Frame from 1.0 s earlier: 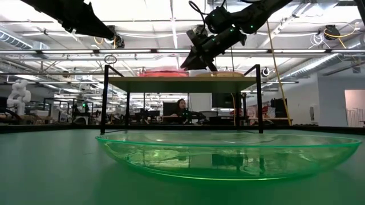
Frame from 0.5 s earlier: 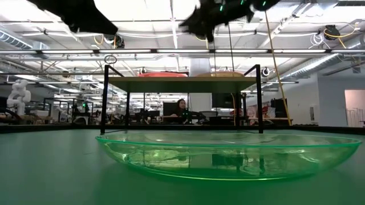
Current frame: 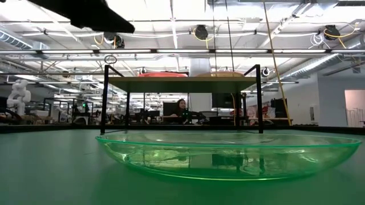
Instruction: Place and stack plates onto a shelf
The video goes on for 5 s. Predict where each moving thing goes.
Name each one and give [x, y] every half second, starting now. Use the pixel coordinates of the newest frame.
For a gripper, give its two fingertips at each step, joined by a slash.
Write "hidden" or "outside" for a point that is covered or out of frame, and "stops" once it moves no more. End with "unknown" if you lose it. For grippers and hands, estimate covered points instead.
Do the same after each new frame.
translucent green plate: [229, 155] [229, 155] [229, 155] [236, 140] [240, 115] [209, 95] [178, 76] [163, 71] [159, 73] stops
robot's left gripper: [134, 29]/[132, 27] [110, 23]/[92, 28] [87, 113]/[55, 135] [139, 138]/[114, 158] [159, 125]/[158, 125] [149, 40]/[149, 41] [150, 66]/[150, 66] [146, 73]/[144, 75] [145, 72]/[141, 76] [144, 43]/[141, 47] [127, 3]/[127, 1]

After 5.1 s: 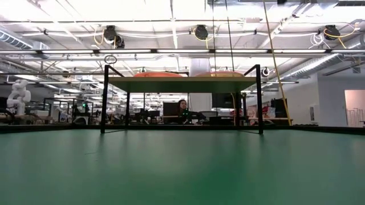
robot's left gripper: outside outside [113, 21]/[112, 17] [98, 25]/[96, 21] [97, 38]/[95, 35] [97, 43]/[97, 43] stops
robot's right gripper: outside [270, 21]/[267, 27] [271, 49]/[268, 53] [272, 52]/[272, 52] [275, 52]/[275, 52] stops

